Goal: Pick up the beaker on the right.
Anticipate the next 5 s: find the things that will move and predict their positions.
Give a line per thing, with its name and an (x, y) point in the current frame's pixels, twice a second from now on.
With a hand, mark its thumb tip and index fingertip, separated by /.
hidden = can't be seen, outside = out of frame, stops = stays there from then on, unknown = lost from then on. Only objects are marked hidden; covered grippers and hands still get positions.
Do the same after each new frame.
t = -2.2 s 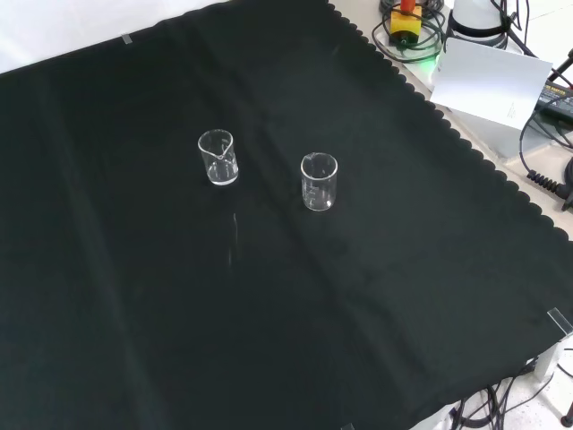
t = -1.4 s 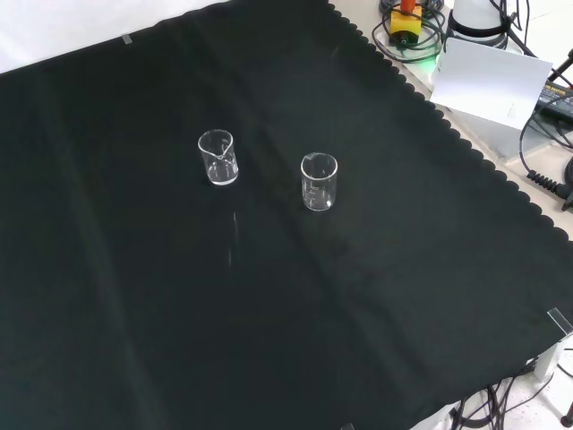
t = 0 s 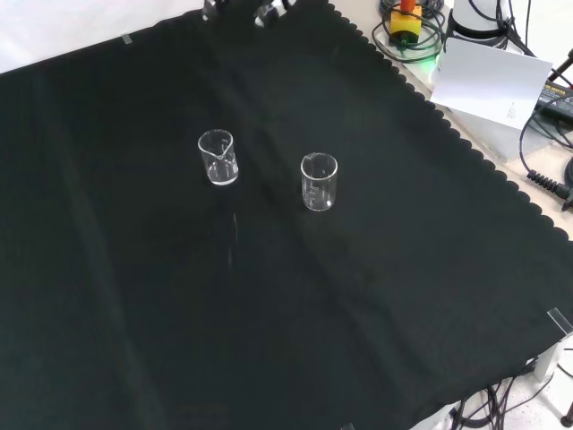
white and black robot hand: (259, 23)/(206, 18) (242, 56)/(189, 52) (232, 72)/(173, 67) (228, 103)/(167, 99) (231, 120)/(168, 120) (234, 130)/(172, 134) (240, 135)/(180, 142) (249, 137)/(189, 147) (251, 148)/(192, 159) (248, 151)/(194, 162) (245, 154)/(195, 164)

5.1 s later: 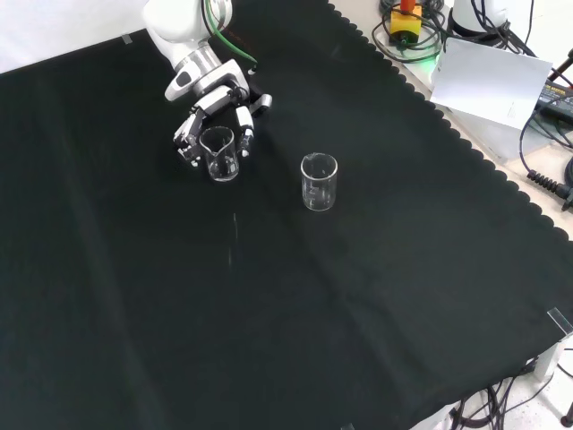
clear glass beaker: (219, 154) (219, 153) (218, 153) (218, 153) (218, 153) (218, 153) (218, 153) (219, 153) (223, 150) (222, 135) (230, 119)
white and black robot hand: (244, 155)/(195, 165) (244, 153)/(195, 164) (244, 152)/(194, 163) (242, 152)/(193, 161) (242, 152)/(194, 161) (242, 154)/(194, 162) (240, 156)/(194, 163) (240, 159)/(199, 161) (245, 157)/(201, 153) (245, 142)/(198, 136) (257, 125)/(205, 124)

